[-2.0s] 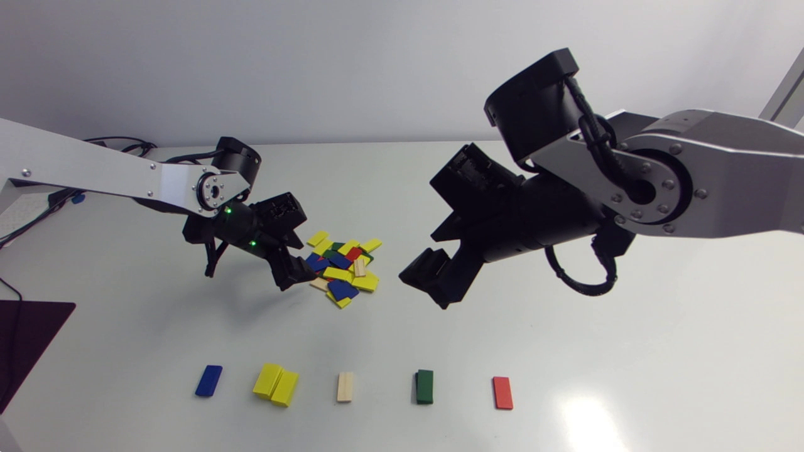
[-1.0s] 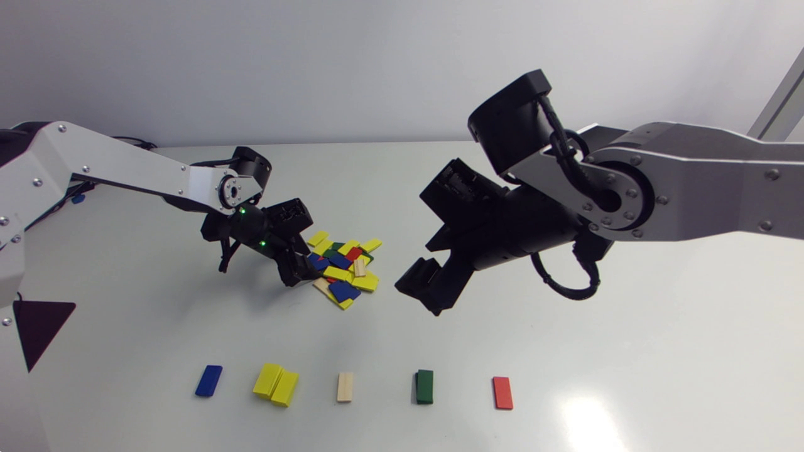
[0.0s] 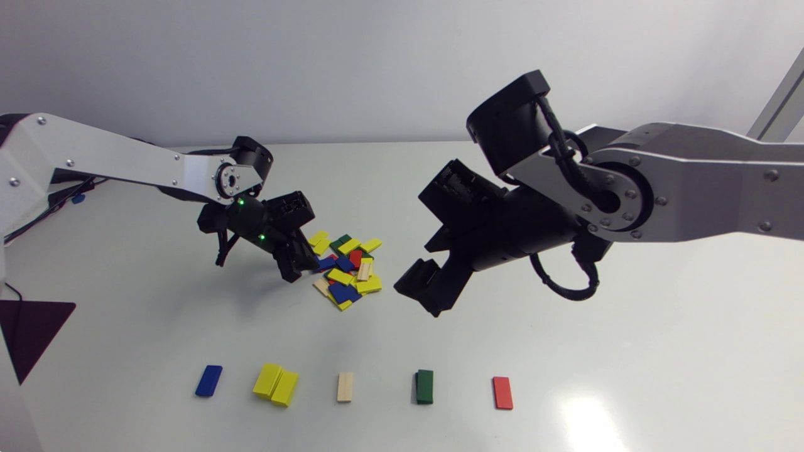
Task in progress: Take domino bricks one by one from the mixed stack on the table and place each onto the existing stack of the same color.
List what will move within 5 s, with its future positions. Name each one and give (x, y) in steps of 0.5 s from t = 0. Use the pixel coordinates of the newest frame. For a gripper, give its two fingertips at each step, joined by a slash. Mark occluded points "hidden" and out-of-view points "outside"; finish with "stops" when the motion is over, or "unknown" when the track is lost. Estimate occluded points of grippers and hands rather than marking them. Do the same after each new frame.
blue domino brick: (324, 264) (324, 264) (324, 264) (324, 264) (325, 264) (325, 264) (325, 264) (317, 267) (283, 278) (255, 301) (243, 312)
robot's left gripper: (314, 260)/(318, 273) (311, 250)/(318, 271) (316, 256)/(323, 284) (319, 251)/(326, 278) (319, 256)/(324, 278) (320, 260)/(324, 280) (321, 265)/(323, 274) (319, 263)/(321, 271) (288, 274)/(292, 281) (244, 311)/(251, 317) (234, 319)/(241, 324)
robot's right gripper: (393, 296)/(428, 252) (391, 298)/(426, 254) (392, 300)/(426, 255) (392, 299)/(426, 255) (391, 297)/(425, 253) (391, 297)/(425, 253) (391, 297)/(425, 253) (392, 301)/(426, 257) (394, 303)/(427, 258) (393, 309)/(427, 261) (389, 317)/(422, 267)

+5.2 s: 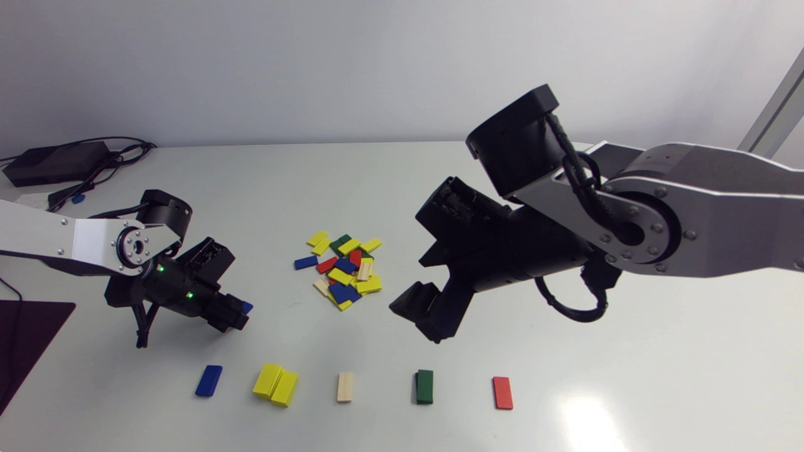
blue domino brick: (241, 311) (239, 313) (239, 313) (239, 313) (239, 313) (239, 313) (238, 315) (236, 318) (214, 323) (186, 342) (194, 355)
robot's left gripper: (230, 317)/(245, 327) (211, 264)/(225, 302) (242, 282)/(226, 325) (249, 304)/(224, 347) (251, 290)/(225, 329) (249, 304)/(219, 339) (252, 306)/(225, 335) (245, 315)/(228, 333) (231, 281)/(216, 303) (194, 335)/(183, 361) (199, 370)/(189, 399)
robot's right gripper: (389, 317)/(422, 267) (388, 316)/(421, 266) (386, 321)/(419, 273) (382, 329)/(412, 282) (387, 327)/(418, 282) (391, 329)/(421, 284) (392, 327)/(422, 283) (393, 325)/(424, 282) (392, 326)/(422, 283) stops

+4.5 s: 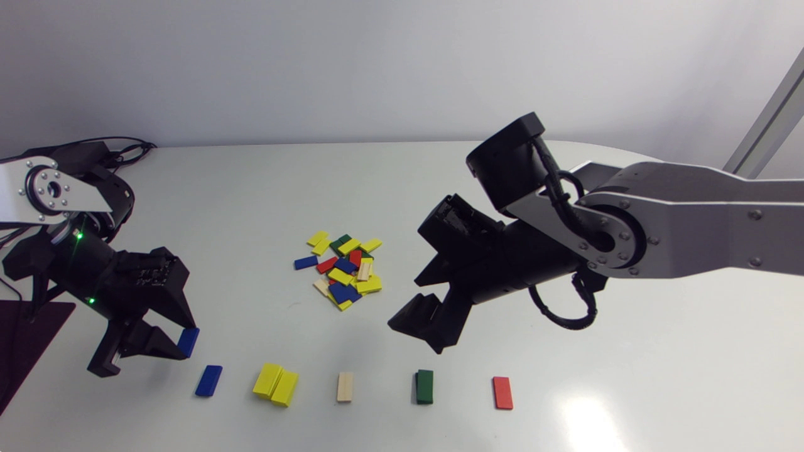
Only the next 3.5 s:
blue domino brick: (186, 342) (194, 355) (201, 369) (206, 377) stops
robot's left gripper: (194, 335)/(183, 361) (199, 370)/(189, 399) (209, 363)/(200, 391) (211, 369)/(202, 396) (213, 368)/(204, 396) (213, 370)/(204, 397) (214, 370)/(202, 404) (211, 360)/(192, 416)

